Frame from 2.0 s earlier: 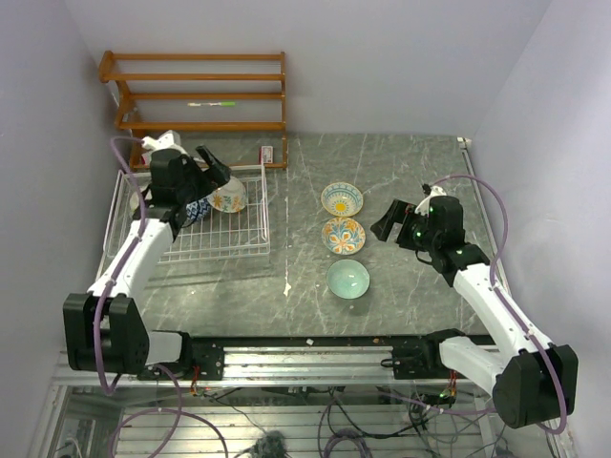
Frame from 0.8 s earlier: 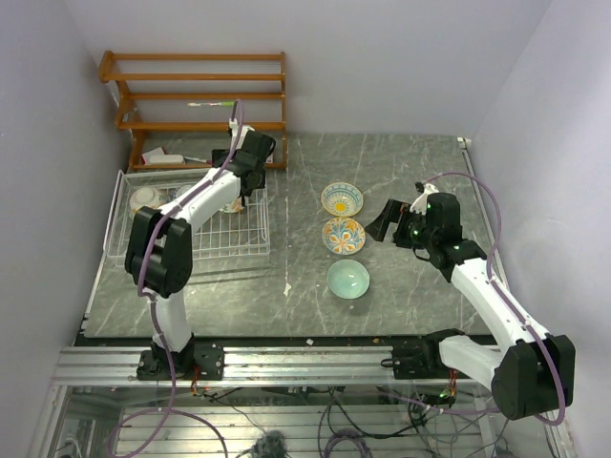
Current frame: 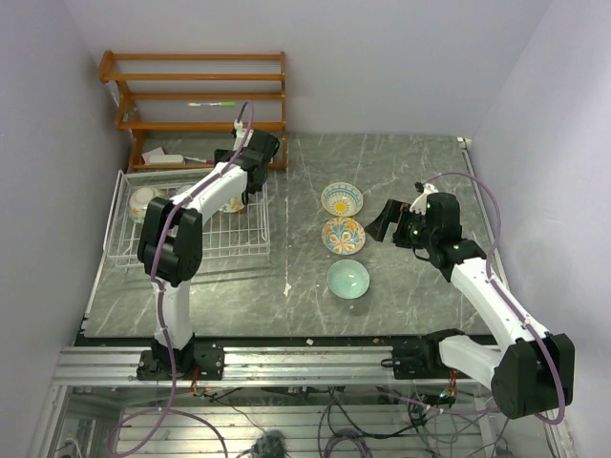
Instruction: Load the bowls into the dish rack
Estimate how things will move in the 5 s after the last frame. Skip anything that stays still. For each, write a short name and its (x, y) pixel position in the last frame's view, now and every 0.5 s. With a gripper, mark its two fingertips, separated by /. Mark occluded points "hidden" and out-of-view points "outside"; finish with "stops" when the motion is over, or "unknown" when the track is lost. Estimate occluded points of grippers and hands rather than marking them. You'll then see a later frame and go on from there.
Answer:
cream bowl with orange flowers and green leaves: (227, 195) (228, 195) (226, 195) (233, 192) (236, 205) (237, 203) (237, 203) (236, 203) (236, 201) hidden (235, 195)
robot's left gripper: (217, 184)/(244, 185) (222, 183)/(242, 184) (222, 183)/(240, 184) (224, 180)/(243, 179) (229, 191)/(242, 189) (228, 183)/(247, 180) (217, 176)/(241, 170) (225, 206)/(248, 200) (231, 209)/(253, 204) (233, 208)/(254, 203) (222, 194)/(251, 186)

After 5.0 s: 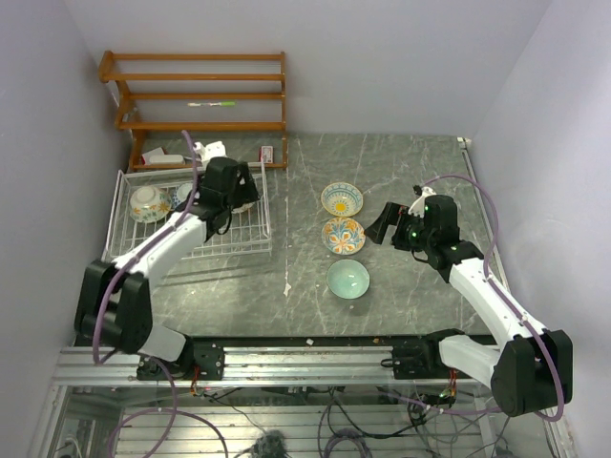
orange and blue floral bowl: (343, 236) (343, 236) (343, 236) (343, 236) (343, 236) (342, 230) (289, 196) (249, 193) (246, 207) (249, 214) (244, 213)
robot's left gripper: (223, 196)/(252, 187) (260, 195)/(291, 198) (337, 213)/(362, 230) (354, 229)/(374, 247) (350, 237)/(364, 250) (357, 238)/(358, 239) (326, 201)/(327, 201) (254, 181)/(254, 181) (249, 193)/(250, 193) (251, 201)/(252, 201) (244, 203)/(244, 202)
robot's right gripper: (366, 231)/(392, 237) (373, 225)/(401, 233) (407, 222)/(434, 240) (411, 229)/(436, 248) (409, 231)/(434, 251) (408, 231)/(433, 250) (404, 232)/(428, 250) (397, 231)/(420, 248) stops

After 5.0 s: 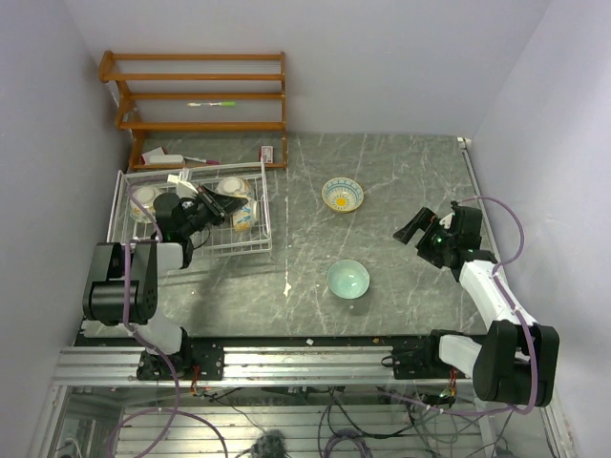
orange and blue floral bowl: (244, 213) (236, 215) (230, 224) (227, 233) (226, 234) (226, 234) (227, 234) (228, 234) (220, 234) (196, 237) (169, 240)
robot's left gripper: (244, 203)/(244, 202) (226, 204)/(228, 201) (217, 216)/(220, 211) (207, 224)/(217, 210) (191, 209)/(213, 193) (202, 229)/(231, 219) (206, 225)/(237, 218) (211, 224)/(234, 219) (205, 226)/(225, 221) (178, 230)/(197, 222) (150, 237)/(167, 225)

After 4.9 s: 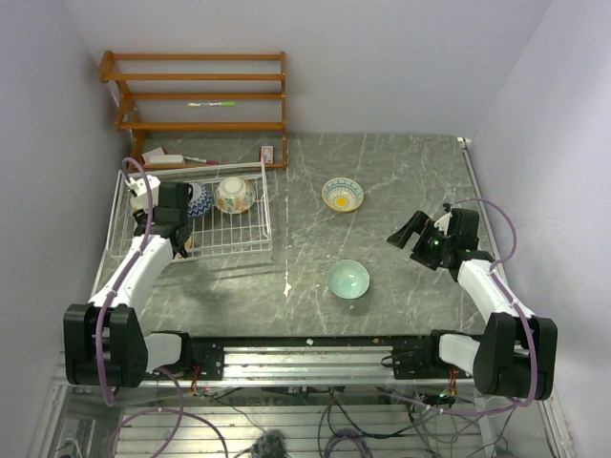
orange and blue floral bowl: (173, 239) (157, 241) (153, 242) stops
yellow bowl with sun pattern: (342, 195) (342, 195) (342, 195) (342, 195) (342, 195) (342, 195) (342, 195) hidden hidden hidden (320, 181)
robot's left gripper: (154, 236)/(171, 225) (138, 238)/(154, 226) (131, 240)/(148, 225) (131, 238)/(156, 215) (181, 192)/(212, 178) (298, 168)/(328, 178) (336, 187)/(358, 204) (350, 195)/(367, 215) (346, 202)/(360, 218) (348, 211)/(349, 212) (340, 214)/(340, 214)

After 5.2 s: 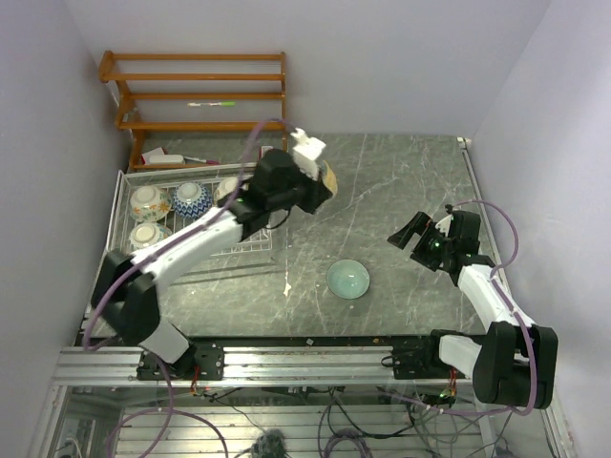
yellow bowl with sun pattern: (320, 181) (239, 192) (233, 214) (237, 221) (236, 221) (231, 223) (225, 226) (221, 234) (217, 237) stops
robot's left gripper: (330, 193)/(330, 193) (242, 189)/(242, 189) (234, 207)/(234, 207) (238, 215)/(238, 215) (236, 218)/(236, 218) (228, 222)/(229, 219) (214, 220)/(217, 216) (199, 229)/(208, 218) (185, 234)/(200, 217) (190, 223)/(216, 207) (191, 231)/(221, 220)

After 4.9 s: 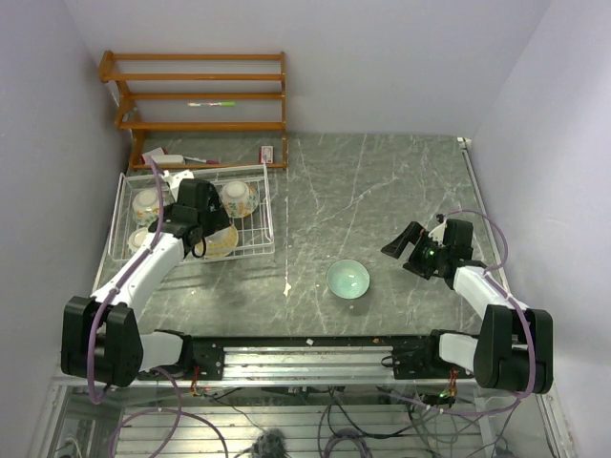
yellow bowl with sun pattern: (217, 239) (216, 239) (209, 239) (198, 239) stops
pale green bowl: (347, 279) (347, 279) (347, 279) (347, 279) (347, 279) (347, 279) hidden hidden (347, 279) hidden (290, 206)
robot's left gripper: (192, 231)/(222, 219) (195, 232)/(222, 222) (191, 229)/(210, 222) (178, 231)/(199, 223) (172, 231)/(202, 219) (228, 203)/(261, 202) (347, 266)/(362, 291) (357, 285)/(366, 306) (362, 295)/(362, 296) (352, 280)/(352, 281) (319, 218)/(320, 219)
robot's right gripper: (383, 249)/(403, 264) (383, 248)/(403, 264) (383, 248)/(403, 263) (383, 248)/(403, 263) (383, 248)/(403, 263) (385, 243)/(405, 259) (391, 233)/(412, 250) (392, 235)/(413, 252) (392, 238)/(413, 256) stops

